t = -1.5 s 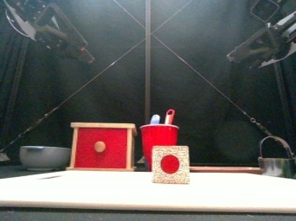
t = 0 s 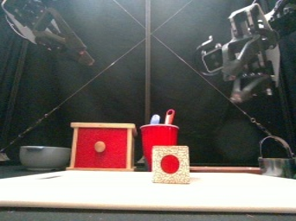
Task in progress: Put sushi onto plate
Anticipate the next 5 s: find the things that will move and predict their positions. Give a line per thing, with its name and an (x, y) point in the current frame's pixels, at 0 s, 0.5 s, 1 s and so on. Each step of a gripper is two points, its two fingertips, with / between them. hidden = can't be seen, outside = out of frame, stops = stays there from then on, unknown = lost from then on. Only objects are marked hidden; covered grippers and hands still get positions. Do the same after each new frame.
toy sushi roll with red centre: (171, 164) (171, 164) (171, 164) (171, 164) (171, 164) (181, 164) (210, 140) (226, 130) (227, 144) (228, 157) (228, 162)
left gripper: (93, 62)/(91, 64) (89, 72)/(87, 75) (89, 79)/(87, 81) (89, 81)/(87, 83) (88, 81)/(86, 83) (87, 81)/(85, 83) (87, 82)/(85, 84) (86, 84)/(85, 86) (86, 85)/(84, 88) (86, 87)/(84, 89) (86, 88)/(84, 90)
right gripper: (227, 79)/(234, 101) (207, 102)/(237, 127) (175, 121)/(219, 140) (149, 141)/(201, 154) (145, 161)/(193, 166) (158, 170)/(195, 170) (187, 148)/(215, 148) (204, 135)/(229, 135) (205, 140)/(230, 140) (206, 144)/(231, 144) (207, 123)/(228, 128)

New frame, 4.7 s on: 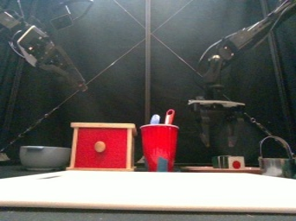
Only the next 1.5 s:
left gripper: (86, 88)/(84, 90) (88, 84)/(86, 87) (93, 72)/(91, 74) (93, 72)/(91, 75)
right gripper: (206, 146)/(232, 146) (207, 104)/(222, 115) (208, 66)/(204, 90) (210, 66)/(203, 90)

